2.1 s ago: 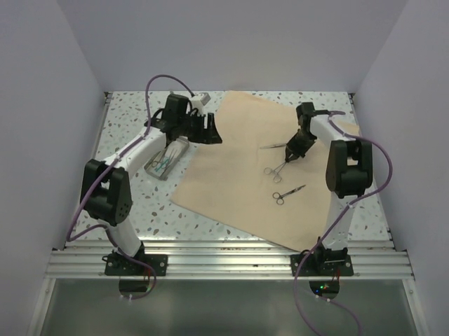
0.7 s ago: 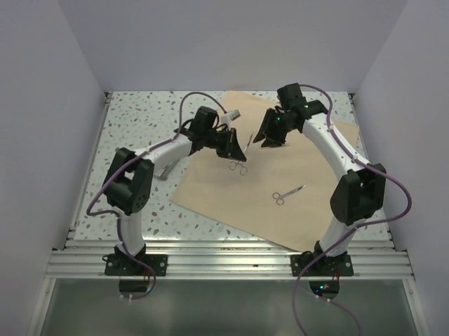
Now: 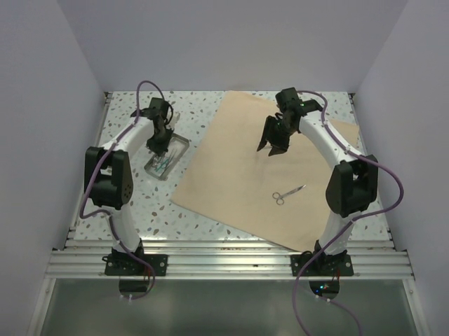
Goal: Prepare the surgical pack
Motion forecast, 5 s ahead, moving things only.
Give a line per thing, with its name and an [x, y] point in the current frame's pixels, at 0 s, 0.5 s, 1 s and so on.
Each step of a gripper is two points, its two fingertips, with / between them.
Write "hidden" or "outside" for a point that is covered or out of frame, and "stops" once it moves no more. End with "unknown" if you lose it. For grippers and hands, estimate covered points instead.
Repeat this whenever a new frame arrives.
steel surgical scissors: [287, 195] [287, 195] [287, 195] [287, 195] [287, 195] [288, 195] [285, 188] [268, 167] [247, 156] [218, 155] [162, 160]
left gripper: [161, 155]/[158, 154] [166, 161]/[160, 159] [170, 157]/[162, 156] [185, 146]/[176, 145] [209, 146]/[202, 145] [213, 144]/[205, 144] [221, 146]/[212, 146] [236, 149]/[225, 149] [247, 155]/[239, 155] [223, 156]/[220, 156] [167, 158]/[164, 157]
right gripper: [257, 150]/[269, 155] [256, 153]/[268, 157] [265, 162]/[276, 166] [283, 177]/[294, 183] [289, 185]/[300, 191] [290, 189]/[297, 193] [287, 182]/[290, 183] [269, 157]/[272, 158] [248, 145]/[251, 147] [245, 143]/[253, 147] [252, 145]/[264, 151]

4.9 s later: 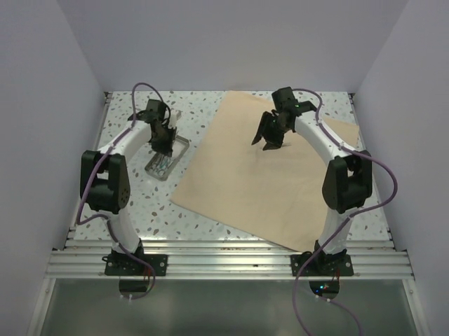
steel tweezers: [276, 146] [276, 146] [276, 146] [276, 146] [264, 146] [252, 146] [241, 147] [236, 148] [227, 147] [173, 158] [165, 159]
left gripper: [169, 155]/[166, 155] [163, 163]/[160, 162] [172, 161]/[164, 159] [181, 150]/[171, 148] [200, 148]/[188, 146] [219, 145]/[206, 145] [236, 144]/[223, 144] [237, 148]/[228, 149] [229, 151]/[226, 151] [171, 158]/[168, 157] [165, 159]/[159, 157]
right gripper: [252, 144]/[264, 150] [252, 148]/[264, 154] [262, 144]/[273, 150] [275, 137]/[285, 146] [264, 136]/[272, 143] [252, 135]/[257, 139] [241, 135]/[244, 137] [236, 135]/[243, 138] [233, 131]/[246, 137] [249, 146]/[268, 154] [250, 146]/[270, 155]

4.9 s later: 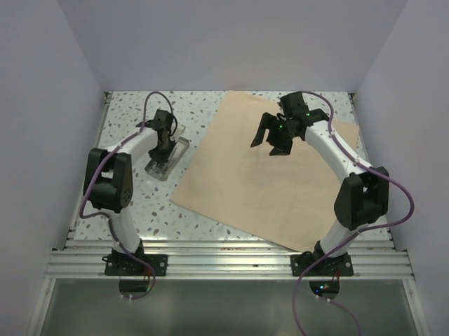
steel ring-handled forceps: [163, 160] [163, 160] [163, 160] [163, 160] [163, 160] [163, 160] [163, 160] [172, 159] [188, 159] [210, 160] [242, 172]
steel surgical scissors: [163, 162] [163, 162] [162, 162] [162, 162] [162, 162] [162, 162] [162, 162] [171, 162] [187, 162] [208, 163] [239, 175]
steel tweezers: [165, 159] [165, 158] [164, 157] [164, 157] [164, 157] [164, 157] [164, 157] [173, 156] [191, 155] [213, 156] [245, 169]
metal instrument tray: [167, 158] [167, 158] [166, 156] [166, 156] [166, 156] [166, 156] [166, 156] [175, 155] [193, 154] [215, 154] [247, 167]
left gripper: [165, 162]/[160, 161] [167, 151]/[157, 148] [160, 153]/[150, 150] [162, 148]/[154, 146] [159, 141]/[152, 140] [161, 143]/[154, 141] [162, 145]/[157, 144] [171, 145]/[168, 144] [189, 143]/[185, 141] [211, 142]/[208, 141] [247, 155]/[244, 154]
right gripper: [250, 146]/[270, 155] [250, 146]/[269, 155] [250, 146]/[269, 155] [249, 147]/[268, 155] [249, 147]/[268, 155] [249, 147]/[268, 155] [248, 147]/[268, 155] [250, 148]/[270, 156] [254, 149]/[275, 158] [265, 149]/[286, 159] [303, 169]/[323, 182]

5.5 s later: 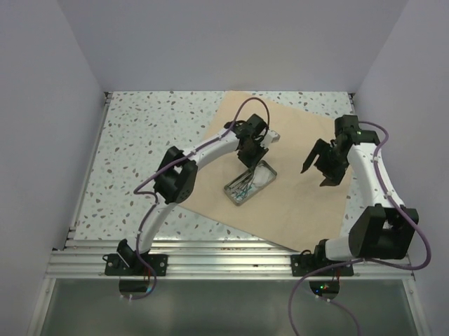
steel ring-handled forceps: [244, 186] [243, 184] [241, 184] [225, 182] [206, 175] [205, 175] [205, 175] [208, 167] [229, 170] [234, 170] [235, 171]
steel surgical scissors: [242, 188] [241, 186] [239, 186] [222, 184] [203, 177] [202, 176] [202, 176] [205, 167] [227, 170] [232, 171] [232, 171]
steel tweezers: [246, 183] [244, 181] [243, 181] [226, 179] [208, 173] [207, 173] [207, 173] [211, 166] [232, 169] [237, 170] [238, 170]
metal instrument tray: [250, 183] [249, 181] [247, 181] [231, 180] [212, 174] [211, 174] [211, 174] [215, 168] [236, 171] [241, 172] [242, 172]
beige wrapping cloth: [265, 169] [265, 169] [264, 170] [254, 172] [242, 176] stops
left gripper: [253, 168]/[249, 167] [218, 155]/[215, 153] [200, 176]/[197, 175] [180, 174]/[177, 173] [157, 157]/[155, 156] [158, 161]/[155, 161] [175, 181]/[171, 179] [188, 174]/[185, 173] [205, 172]/[203, 171] [201, 163]/[197, 162] [187, 146]/[181, 147]
right gripper: [301, 173]/[321, 186] [300, 177]/[311, 184] [284, 195]/[289, 198] [255, 200]/[259, 202] [248, 186]/[265, 186] [233, 160]/[248, 159] [232, 163]/[241, 163] [239, 167]/[243, 167] [261, 172]/[264, 172] [266, 172]/[269, 172] [266, 173]/[269, 172]

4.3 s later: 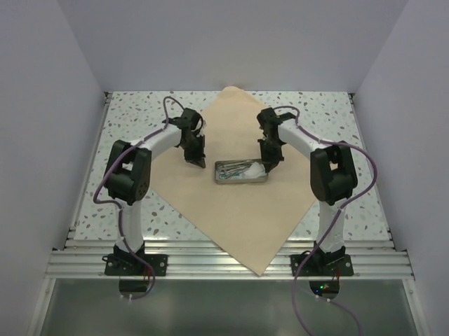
left gripper: [205, 168]/[202, 167] [191, 151]/[186, 151] [181, 138]/[173, 139] [183, 144]/[172, 146] [187, 153]/[175, 154] [192, 158]/[183, 159] [201, 171]/[192, 171] [209, 182]/[202, 180] [214, 184]/[208, 182] [217, 182]/[210, 181] [213, 176]/[198, 173]
right gripper: [266, 172]/[269, 171] [266, 173]/[269, 172] [265, 172]/[271, 170] [263, 163]/[287, 161] [275, 166]/[299, 165] [276, 182]/[291, 182] [275, 198]/[285, 197] [271, 202]/[282, 201] [267, 185]/[277, 185] [268, 185]/[278, 185] [270, 196]/[284, 195]

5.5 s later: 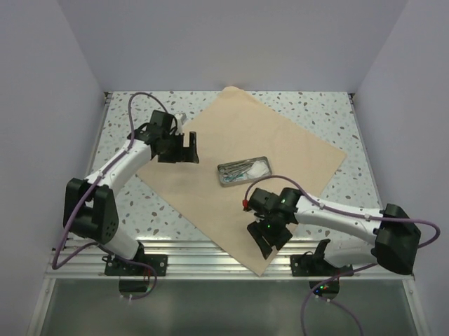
beige wrapping cloth: [241, 176] [241, 176] [241, 176] [241, 173] [240, 162] [239, 153] stops
left gripper: [198, 162]/[175, 162] [196, 155]/[174, 161] [195, 151]/[173, 161] [194, 153]/[172, 163] [191, 150]/[170, 160] [187, 153]/[164, 160] [188, 151]/[166, 157] [186, 146]/[164, 151] stops
right gripper: [266, 258]/[279, 250] [262, 270]/[270, 266] [258, 273]/[261, 273] [253, 253]/[256, 253] [242, 181]/[246, 180] [234, 132]/[238, 131] [235, 126]/[239, 125] [235, 127]/[239, 127] [236, 128]/[240, 128] [234, 129]/[243, 128] [232, 131]/[245, 129]

